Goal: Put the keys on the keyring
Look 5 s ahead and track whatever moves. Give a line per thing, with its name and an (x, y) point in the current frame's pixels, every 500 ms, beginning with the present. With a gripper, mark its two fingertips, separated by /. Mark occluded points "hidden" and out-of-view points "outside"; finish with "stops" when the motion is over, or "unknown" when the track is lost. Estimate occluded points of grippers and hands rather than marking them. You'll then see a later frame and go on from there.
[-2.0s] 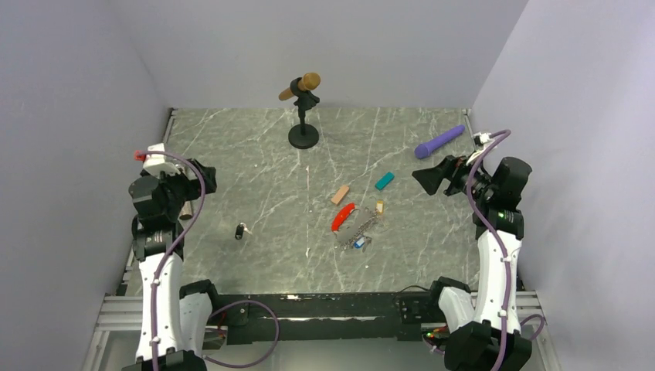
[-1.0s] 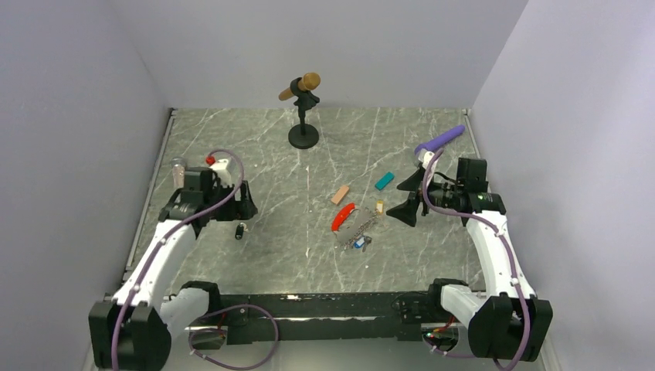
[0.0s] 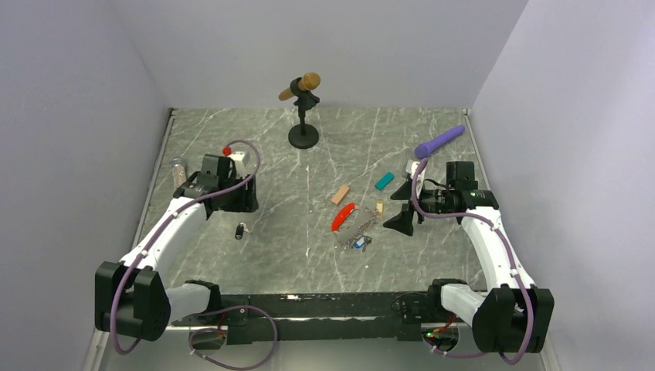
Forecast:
key with black tag: (241, 231) (241, 231) (241, 231) (241, 231) (244, 226) (269, 214) (332, 220) (355, 213) (357, 206) stops
robot's left gripper: (240, 205)/(257, 206) (231, 220)/(240, 219) (234, 217)/(240, 216) (237, 220)/(241, 219) (241, 221)/(241, 221) (265, 202)/(265, 202) (331, 213)/(331, 213) (353, 202)/(353, 202) stops
robot's right gripper: (384, 223)/(390, 198) (383, 224)/(390, 198) (384, 224)/(391, 198) (384, 224)/(391, 198) (383, 225)/(390, 198) (382, 226)/(389, 199) (370, 212)/(366, 183) (362, 200)/(360, 189) (361, 204)/(360, 199) stops

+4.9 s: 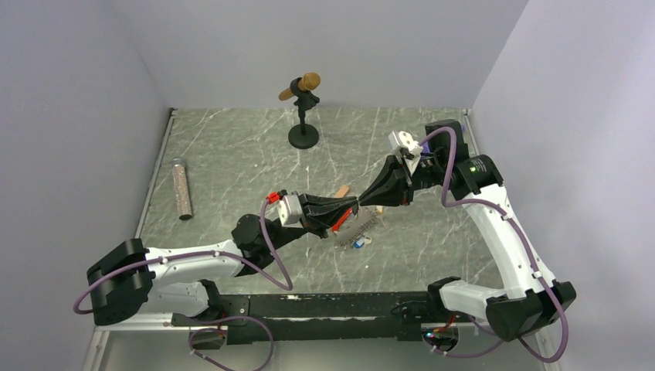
key with black tag: (356, 207) (356, 207) (365, 218) (375, 229) stops
robot's left gripper: (357, 199)/(357, 199) (357, 199)/(357, 199) (317, 195)/(329, 223) (331, 221)/(336, 238) (363, 219)/(366, 232) (371, 223)/(373, 233) (375, 226)/(375, 230) stops
robot's right gripper: (359, 202)/(358, 200) (359, 201)/(359, 201) (368, 212)/(368, 212) (379, 224)/(379, 224) stops

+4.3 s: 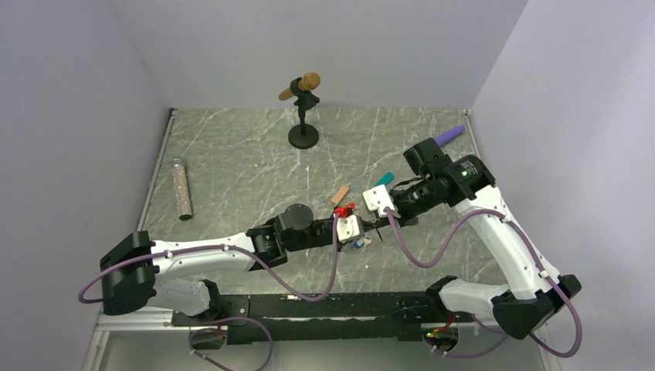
key with black tag: (378, 232) (375, 231) (372, 230) (370, 230) (364, 224) (361, 220) (360, 220) (361, 220) (368, 218) stops
robot's left gripper: (374, 225)/(374, 226) (374, 224)/(375, 227) (373, 222)/(374, 226) (370, 222)/(370, 222) (353, 219)/(353, 219) (357, 214)/(357, 214) (358, 215)/(358, 215) (341, 206)/(349, 223) (354, 210)/(360, 226) (361, 214)/(364, 224) (363, 210)/(366, 219)
robot's right gripper: (376, 226)/(376, 226) (376, 227)/(376, 227) (375, 226)/(375, 226) (376, 230)/(373, 221) (367, 222)/(364, 212) (361, 215)/(360, 210) (360, 214)/(360, 214) (364, 214)/(364, 214) (373, 210)/(373, 210) stops

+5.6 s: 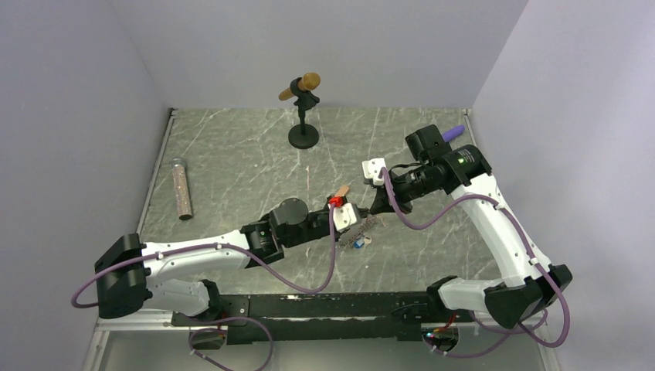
robot's left gripper: (369, 211)/(369, 211) (358, 213)/(358, 213) (353, 213)/(353, 213) (355, 215)/(355, 215) (357, 214)/(357, 214) (356, 210)/(360, 219) (343, 206)/(350, 225) (353, 216)/(357, 227) (360, 213)/(362, 220) stops

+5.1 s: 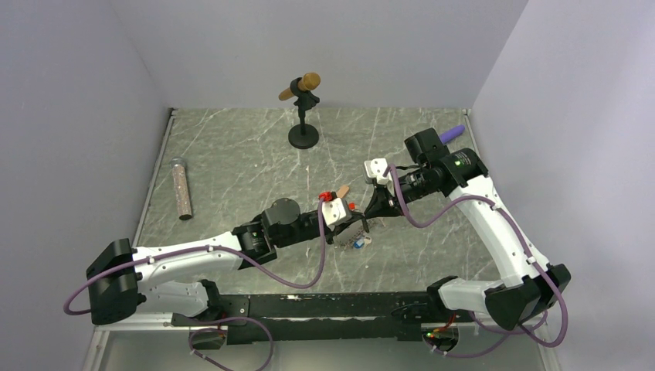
key with black tag: (365, 222) (367, 223) (391, 230) (427, 240) (412, 228) (406, 226) stops
robot's left gripper: (363, 215)/(363, 215) (358, 209)/(362, 220) (305, 205)/(319, 229) (289, 213)/(303, 237) (287, 213)/(301, 237) (286, 212)/(301, 237) (286, 212)/(301, 237) (285, 212)/(300, 236) (284, 212)/(301, 237) (293, 211)/(314, 229) (322, 220)/(338, 229)
robot's right gripper: (365, 217)/(364, 215) (365, 216)/(365, 216) (414, 220)/(414, 220) (439, 237)/(439, 237) (408, 218)/(408, 218) (401, 217)/(401, 217) (398, 218)/(398, 216) (395, 216)/(397, 212) (394, 208)/(396, 203) (397, 194)/(400, 187) (394, 207)/(397, 196)

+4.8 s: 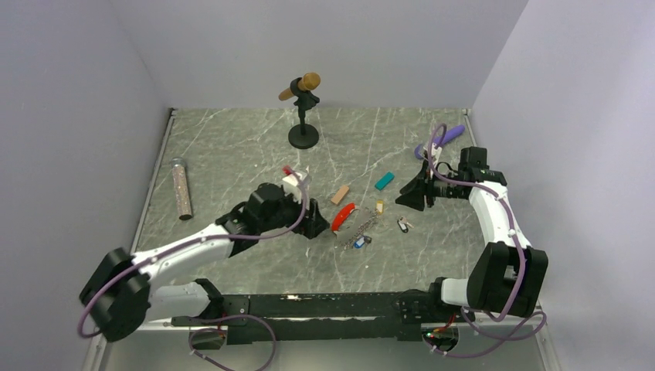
large keyring with red handle: (355, 224) (355, 224) (355, 224) (355, 224) (355, 224) (354, 224) (353, 224) (353, 224) (352, 224) (375, 208) (370, 222)
robot's left gripper: (310, 213)/(329, 224) (321, 222)/(336, 231) (305, 214)/(323, 224) (299, 219)/(317, 230) (299, 220)/(317, 230) (299, 220)/(317, 230) (299, 219)/(317, 230) (299, 219)/(317, 230) (297, 218)/(316, 229) (292, 210)/(310, 226) (307, 206)/(317, 234)
robot's right gripper: (396, 200)/(400, 192) (393, 212)/(395, 203) (379, 216)/(382, 212) (378, 220)/(382, 219) (377, 219)/(380, 218) (375, 219)/(378, 219) (375, 218)/(377, 217) (372, 216)/(374, 215) (373, 217)/(373, 217) (378, 189)/(378, 189) (376, 209)/(376, 209)

